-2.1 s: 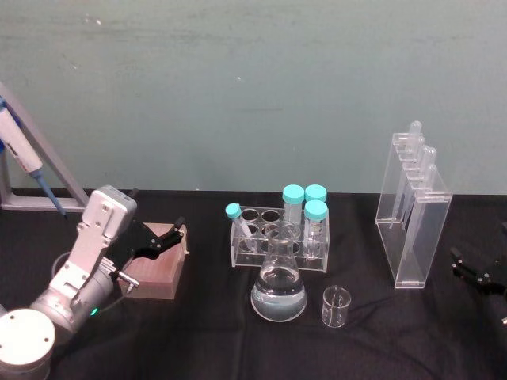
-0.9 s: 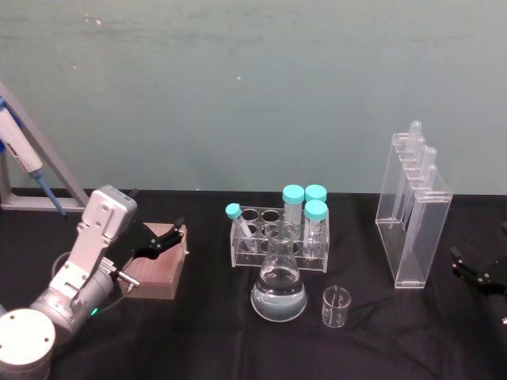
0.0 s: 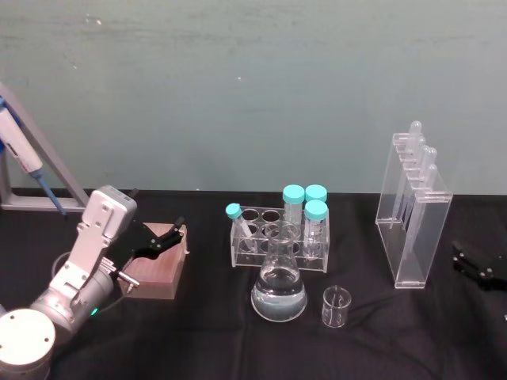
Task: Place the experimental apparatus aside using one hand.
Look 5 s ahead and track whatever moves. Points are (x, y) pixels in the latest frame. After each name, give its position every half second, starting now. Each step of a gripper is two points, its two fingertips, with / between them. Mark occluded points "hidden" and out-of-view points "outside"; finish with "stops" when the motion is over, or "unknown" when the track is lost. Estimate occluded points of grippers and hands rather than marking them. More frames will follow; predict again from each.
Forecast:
right gripper: (455, 243)/(505, 218) (437, 237)/(493, 212) (420, 219)/(479, 199) (412, 199)/(471, 185) (405, 185)/(464, 173) (398, 177)/(456, 167) (400, 174)/(457, 166) (400, 174)/(457, 167) (397, 174)/(454, 168) (396, 176)/(452, 170) (394, 177)/(450, 171)

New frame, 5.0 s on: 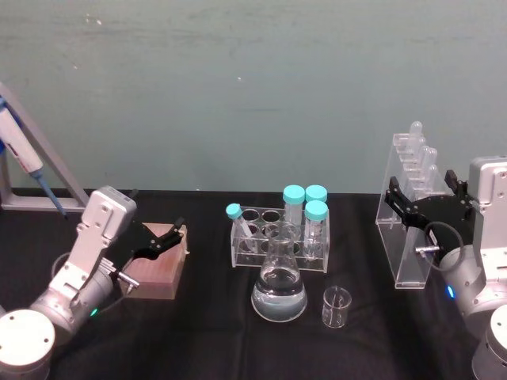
right gripper: (394, 177)/(450, 171) (394, 175)/(450, 169) (394, 174)/(451, 169) (390, 176)/(446, 170) (387, 177)/(442, 171) (387, 177)/(441, 171) (393, 176)/(436, 171) (396, 176)/(433, 171) (399, 173)/(437, 168) (405, 167)/(442, 164) (411, 162)/(449, 159)

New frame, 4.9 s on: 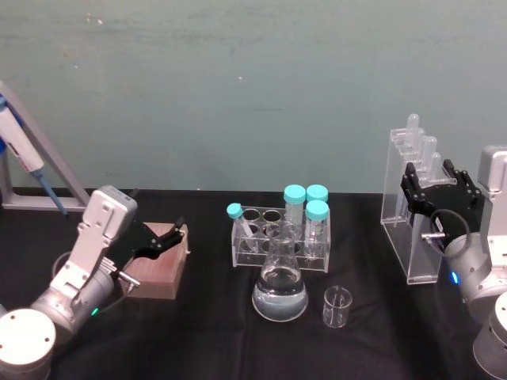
clear acrylic dropper rack: (417, 200) (426, 196) (435, 192) (452, 190) (469, 189) (483, 189) (491, 189) (497, 193) (500, 195) (499, 198) (498, 203)
right gripper: (410, 163)/(447, 160) (419, 159)/(457, 156) (429, 155)/(467, 153) (445, 154)/(484, 151) (465, 153)/(498, 151) (483, 152)/(505, 150) (500, 151)/(505, 150) outside outside outside outside

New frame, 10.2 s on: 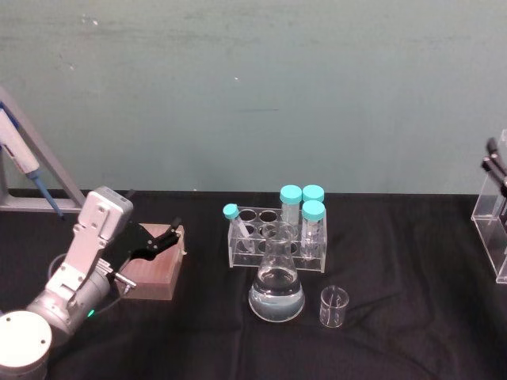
right gripper: (491, 140)/(505, 132) (450, 169)/(475, 154) (410, 197)/(444, 175) (377, 226)/(416, 198) (357, 254)/(393, 220) (338, 281)/(367, 240) (329, 301)/(354, 253) (324, 306)/(349, 259) (320, 309)/(343, 264) (317, 310)/(339, 268) (318, 311)/(338, 269)

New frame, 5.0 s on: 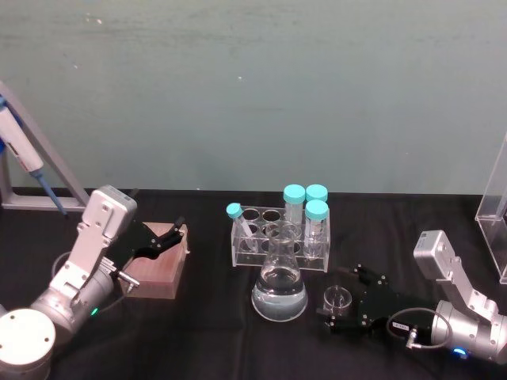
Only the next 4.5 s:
small glass beaker: (337, 306) (337, 306) (337, 306) (337, 306) (337, 306) (337, 306) (337, 303) (341, 294) (347, 281) (363, 259)
right gripper: (318, 311)/(338, 269) (315, 313)/(336, 272) (314, 314)/(335, 273) (315, 313)/(335, 273) (316, 310)/(333, 275) (317, 308)/(332, 277) (319, 304)/(331, 280) (323, 296)/(335, 275) (330, 282)/(343, 261) (347, 259)/(361, 239)

